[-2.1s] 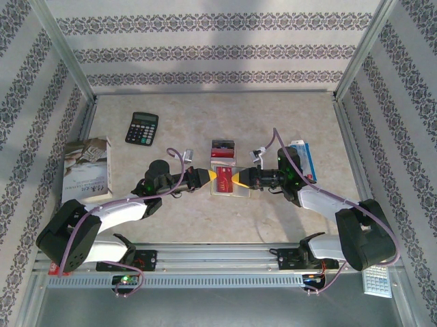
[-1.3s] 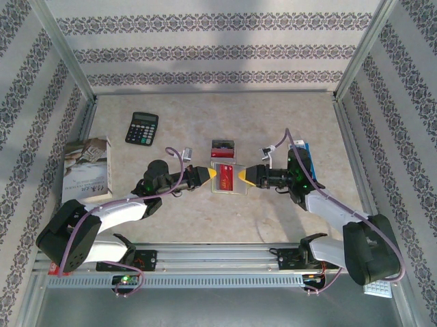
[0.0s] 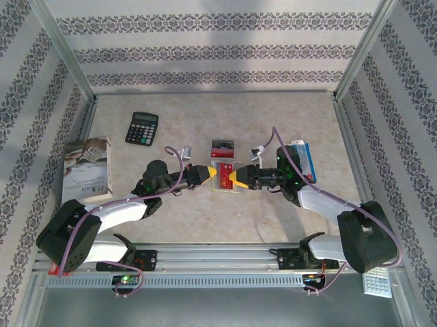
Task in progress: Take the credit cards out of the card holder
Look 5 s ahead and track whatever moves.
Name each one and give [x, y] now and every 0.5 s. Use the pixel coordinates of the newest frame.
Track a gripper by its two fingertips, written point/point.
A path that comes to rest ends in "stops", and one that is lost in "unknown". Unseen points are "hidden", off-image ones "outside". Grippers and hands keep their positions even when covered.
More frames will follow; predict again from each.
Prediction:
robot's right gripper: [229, 179]/[231, 181] [230, 178]/[230, 179] [232, 178]/[232, 179] [236, 179]/[236, 179] [239, 179]/[239, 179] [236, 182]/[236, 182] [234, 182]/[234, 182] [234, 183]/[234, 183] [234, 182]/[234, 182] [237, 179]/[237, 179] [240, 176]/[240, 178]

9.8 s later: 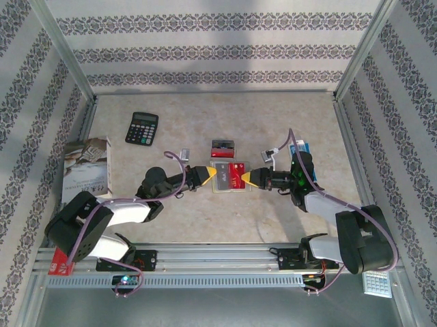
red credit card: [237, 176] [245, 164] [246, 158] [241, 162] [241, 171] [238, 181] [234, 186] [231, 186] [231, 183] [229, 184] [228, 185]
card holder with clear sleeves: [231, 177] [223, 185] [219, 196] [215, 203] stops
robot's left gripper: [216, 170]/[216, 170] [203, 174]/[204, 174] [206, 188]/[206, 188] [195, 195]/[203, 193] [189, 172]/[197, 180] [210, 178]/[212, 194] [225, 184]/[225, 196] [227, 185]/[227, 185] stops
robot's right gripper: [242, 178]/[242, 179] [252, 173]/[252, 173] [251, 159]/[251, 159] [245, 164]/[246, 164] [246, 170]/[247, 169] [244, 183]/[244, 183] [237, 186]/[237, 186] [237, 188]/[237, 183] [235, 188]/[235, 181] [234, 185]/[234, 182] [232, 191]/[232, 179]

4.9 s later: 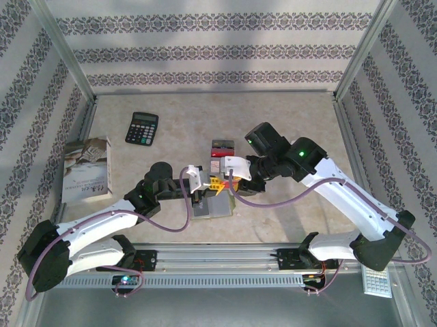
red credit card: [228, 185] [227, 185] [225, 173] [223, 161] [223, 154] stops
robot's left gripper: [224, 185]/[224, 185] [225, 184]/[225, 184] [210, 176]/[216, 194] [171, 178]/[184, 190] [169, 181]/[184, 192] [169, 181]/[185, 192] stops
robot's right gripper: [232, 190]/[232, 180] [231, 187]/[231, 183] [231, 180]/[231, 180] [221, 159]/[221, 159] [219, 151]/[219, 151] [218, 152]/[218, 151] [221, 150]/[221, 150] [220, 149]/[220, 149] [219, 150]/[219, 150] [220, 155]/[220, 152] [222, 147]/[223, 140]

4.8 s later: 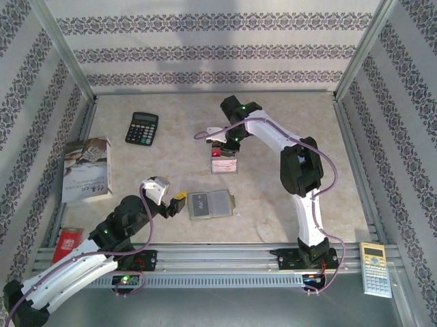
card holder with clear sleeves: [212, 204] [212, 204] [212, 204] [212, 204] [212, 204] [213, 204] [218, 202] [235, 197] stops
robot's left gripper: [168, 180]/[185, 192] [160, 181]/[180, 187] [165, 200]/[179, 196] [181, 207]/[190, 203] [187, 205]/[196, 200] [198, 203]/[201, 200] [212, 201]/[214, 199] [230, 195]/[231, 194] [220, 197]/[226, 194] [222, 199]/[225, 197] [219, 195]/[221, 193]
robot's right gripper: [221, 154]/[221, 149] [225, 135]/[230, 127] [241, 170]/[253, 166] [239, 202]/[250, 204] [233, 199]/[244, 199] [226, 200]/[239, 198] [219, 202]/[233, 198] [233, 194]/[248, 192] [232, 200]/[251, 194] [223, 204]/[241, 196] [221, 205]/[239, 198]

